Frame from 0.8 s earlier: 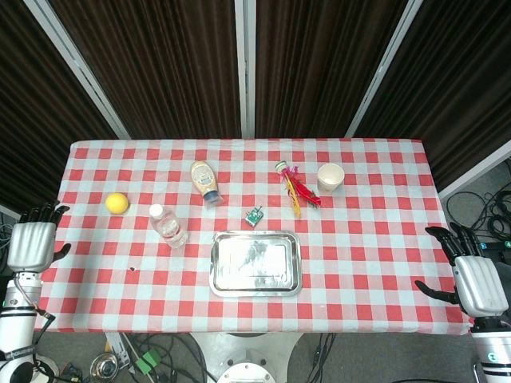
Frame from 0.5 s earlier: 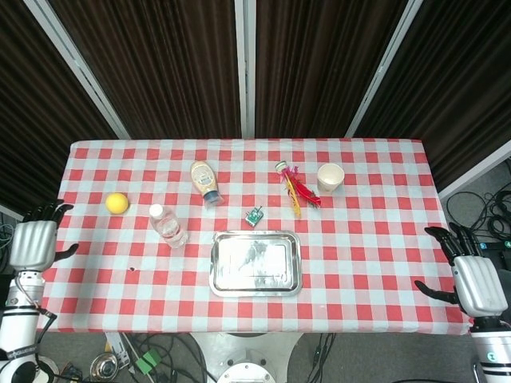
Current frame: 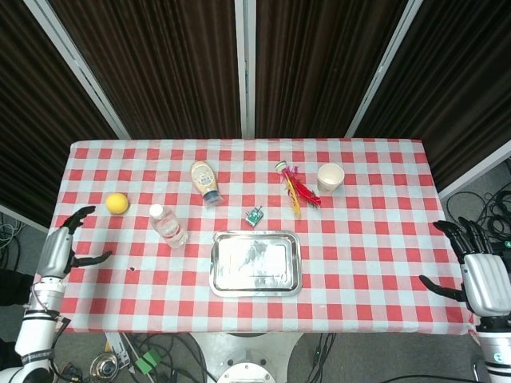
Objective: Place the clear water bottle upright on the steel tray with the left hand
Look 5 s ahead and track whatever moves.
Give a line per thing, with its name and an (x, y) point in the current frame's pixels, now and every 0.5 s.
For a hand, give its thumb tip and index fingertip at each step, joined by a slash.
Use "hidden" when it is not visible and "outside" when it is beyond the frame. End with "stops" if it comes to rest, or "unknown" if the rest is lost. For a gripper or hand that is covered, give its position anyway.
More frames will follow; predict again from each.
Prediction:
clear water bottle: (168, 226) (168, 226) (172, 231) (175, 233) (174, 223) (177, 206) (174, 206) (183, 208) (205, 207) (184, 198) (181, 206)
left robot hand: (111, 252)/(94, 207) (156, 237)/(136, 215) (174, 240)/(160, 213) (188, 239)/(178, 210) (187, 222)/(178, 205) (194, 207)/(186, 190) (190, 207)/(182, 188) (199, 209)/(191, 190) (221, 209)/(214, 189) (199, 199)/(191, 180) (197, 206)/(188, 186)

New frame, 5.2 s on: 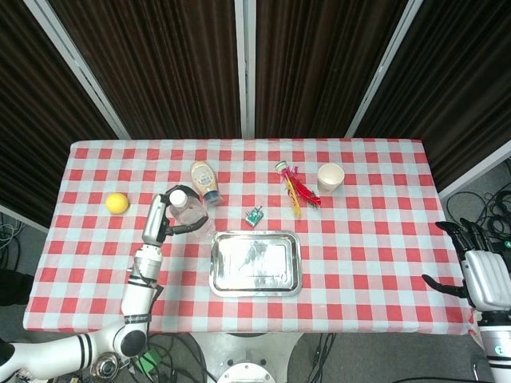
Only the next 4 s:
clear water bottle: (192, 216) (212, 240) (223, 248) (229, 248) stops
left robot hand: (207, 217)/(199, 197) (226, 240)/(218, 223) (235, 246)/(227, 230) (242, 248)/(234, 228) (243, 247)/(233, 224) (226, 224)/(211, 206) (187, 178)/(166, 158) (132, 185)/(114, 155) (104, 210)/(93, 179)
right robot hand: (422, 276)/(436, 223) (425, 274)/(440, 222) (427, 273)/(443, 220) (429, 272)/(445, 219) (430, 272)/(446, 219) (429, 272)/(446, 220) (427, 273)/(444, 220) (425, 274)/(439, 222) (419, 276)/(431, 224)

